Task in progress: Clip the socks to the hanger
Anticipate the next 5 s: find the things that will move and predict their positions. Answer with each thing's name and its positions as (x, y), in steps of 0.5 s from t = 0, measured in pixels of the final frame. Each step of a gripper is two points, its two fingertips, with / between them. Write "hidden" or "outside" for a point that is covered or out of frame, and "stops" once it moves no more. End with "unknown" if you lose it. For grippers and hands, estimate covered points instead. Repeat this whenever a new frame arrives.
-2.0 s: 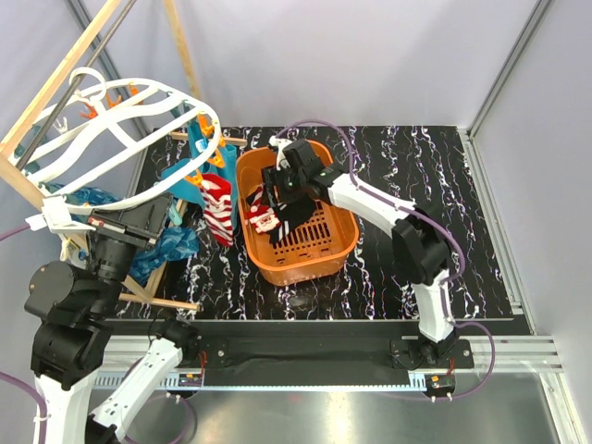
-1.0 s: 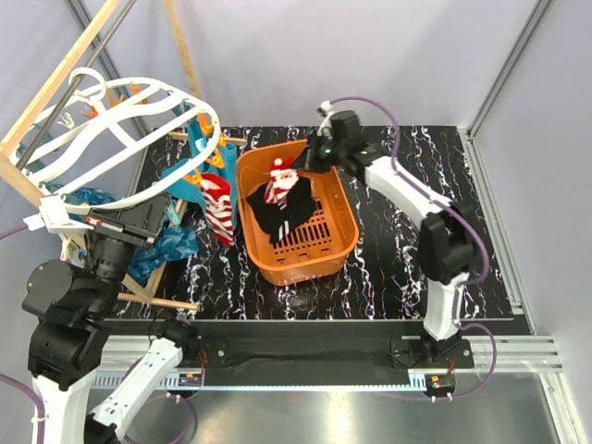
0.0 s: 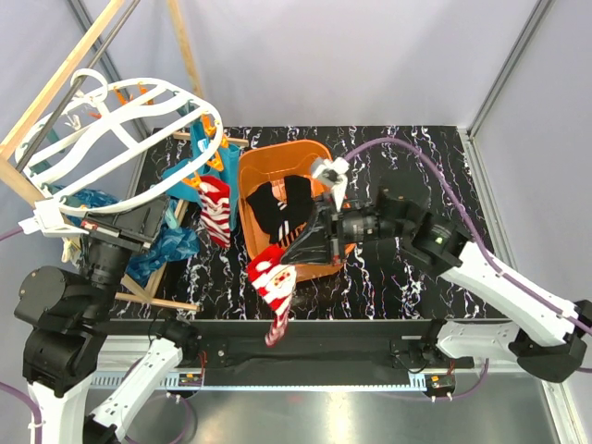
red and white striped Santa sock: (274, 288) (210, 263) (213, 266) (205, 259) (200, 247) (198, 257) (195, 260) (193, 263) (203, 255) (225, 234) (244, 206)
white oval clip hanger: (120, 144) (120, 144) (120, 144) (120, 144) (120, 144) (120, 144) (120, 144) (121, 146) (124, 140) (120, 132) (118, 131)
robot's left gripper: (163, 197)/(164, 196) (163, 198)/(164, 197) (163, 200)/(164, 198) (163, 200)/(164, 199) (163, 200)/(164, 199) (164, 201)/(165, 200) (164, 201)/(165, 200) (163, 203)/(164, 202) (155, 215)/(161, 211) (74, 243)/(83, 251) (104, 233)/(119, 232)
robot's right gripper: (279, 257)/(279, 257) (216, 249)/(216, 249) (200, 237)/(200, 237) (194, 231)/(194, 231) (187, 224)/(187, 224) (184, 229)/(184, 229) (182, 230)/(182, 230) (177, 227)/(177, 227) (180, 225)/(180, 225) (208, 201)/(208, 201) (231, 170)/(231, 170)

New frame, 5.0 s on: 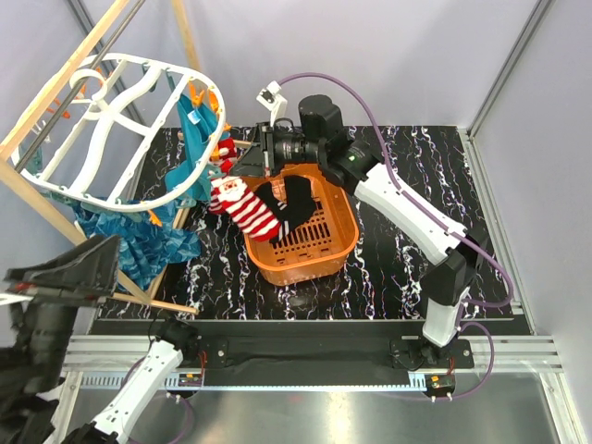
red and white striped Santa sock: (244, 206) (245, 201) (237, 206) (228, 209) (220, 207) (222, 199) (222, 200) (232, 207) (238, 214) (237, 224) (237, 224)
white oval clip hanger: (118, 131) (114, 128) (114, 130) (115, 130) (115, 130) (115, 130) (115, 130) (117, 136) (117, 146) (110, 154) (108, 154)
robot's left gripper: (100, 235)/(115, 235) (123, 220)/(141, 212) (127, 214)/(147, 204) (118, 214)/(137, 204) (95, 233)/(112, 225) (98, 244)/(115, 237) (101, 247)/(118, 242) (131, 243)/(143, 241) (171, 221)/(179, 220) (175, 210)/(182, 209) (180, 209)/(186, 208)
robot's right gripper: (230, 172)/(230, 172) (234, 173)/(235, 172) (234, 180)/(243, 175) (218, 255)/(228, 229) (191, 254)/(197, 217) (165, 226)/(175, 198) (165, 214)/(170, 203) (169, 228)/(173, 218) (189, 228)/(190, 225) (187, 228)/(186, 228) (185, 228)/(185, 227)

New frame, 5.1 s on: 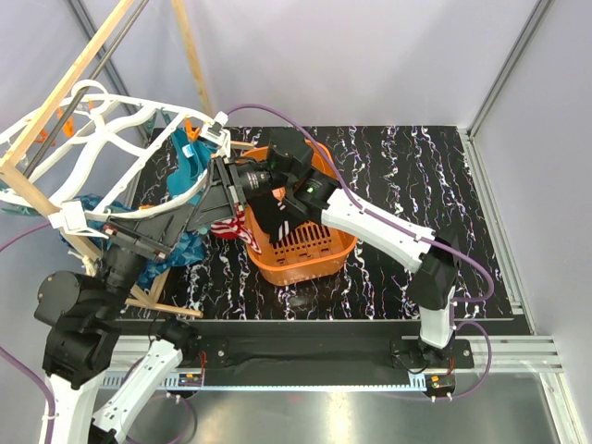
black sock with white stripes: (265, 206) (265, 206) (265, 206) (265, 206) (270, 204) (274, 202) (280, 198) (282, 202) (281, 208) stops
black sock with white stripes: (294, 209) (294, 209) (294, 209) (294, 209) (295, 209) (297, 209) (305, 199) (313, 199) (318, 206) stops
robot's right gripper: (185, 228)/(185, 228) (186, 226)/(185, 225) (208, 228)/(225, 215) (291, 178)/(314, 172) (284, 201)/(304, 196) (296, 193)/(296, 193) (300, 176)/(300, 176) (293, 170)/(293, 170) (285, 182)/(306, 180) (280, 195)/(299, 188) (280, 206)/(296, 200)

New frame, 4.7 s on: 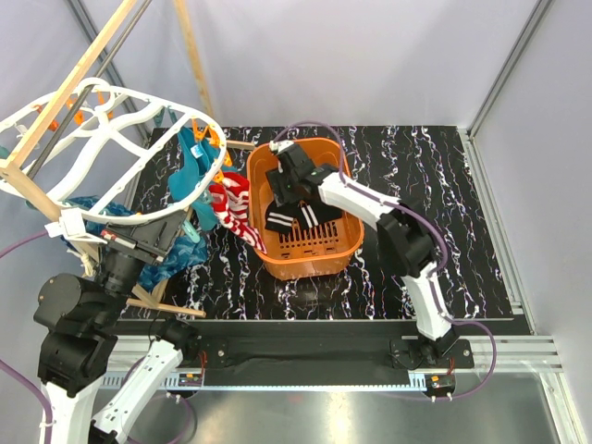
black sock with white stripes: (281, 208) (281, 206) (291, 169) (303, 200) (303, 203) (303, 203) (303, 203) (303, 203) (302, 186) (281, 224) (247, 265)
robot's right gripper: (277, 200)/(296, 193) (287, 201)/(290, 200) (295, 164)/(295, 164) (312, 190)/(312, 190) (311, 196)/(318, 203) (295, 202)/(318, 197) (293, 207)/(309, 191) (303, 208)/(309, 203) (308, 190)/(308, 190) (301, 204)/(301, 204) (262, 268)/(262, 268)

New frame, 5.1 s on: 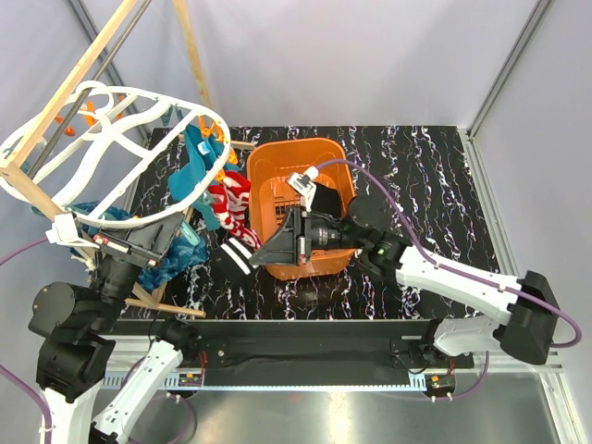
black sock with white stripes: (237, 259) (221, 243) (215, 232) (216, 231) (213, 237) (213, 238) (209, 243) (206, 246) (202, 248) stops
robot's right gripper: (249, 258)/(249, 258) (230, 236)/(230, 236) (232, 229)/(232, 229) (228, 233)/(228, 233) (229, 237)/(229, 237) (228, 240)/(228, 240) (219, 246)/(219, 246) (215, 252)/(215, 252) (206, 252)/(206, 252) stops

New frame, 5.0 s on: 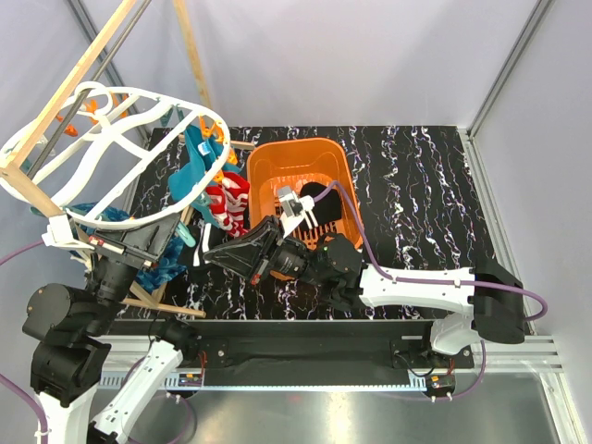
red and white striped Santa sock: (228, 217) (228, 216) (231, 196) (234, 196) (237, 196) (239, 198) (233, 197) (228, 212) (236, 220) stops
black sock with white stripes: (199, 251) (199, 245) (217, 215) (215, 217) (212, 219) (206, 249) (209, 226) (191, 231) hidden hidden hidden
white oval clip hanger: (114, 155) (117, 150) (117, 143) (114, 141) (111, 138) (110, 134) (113, 147) (112, 131) stops
robot's left gripper: (176, 215)/(176, 215) (173, 225)/(172, 220) (167, 239)/(168, 240) (137, 242)/(142, 241) (145, 222)/(157, 214) (145, 213)/(161, 205) (126, 220)/(143, 215) (85, 241)/(96, 241) (65, 256)/(76, 257) (56, 267)/(66, 268) (53, 269)/(64, 270)
robot's right gripper: (205, 251)/(205, 251) (205, 249)/(205, 249) (222, 212)/(222, 212) (245, 162)/(247, 161) (244, 162)/(249, 159) (254, 203)/(264, 191) (224, 269)/(231, 245) (165, 283)/(172, 248) (138, 256)/(147, 235) (133, 248)/(141, 233) (116, 247)/(134, 221)

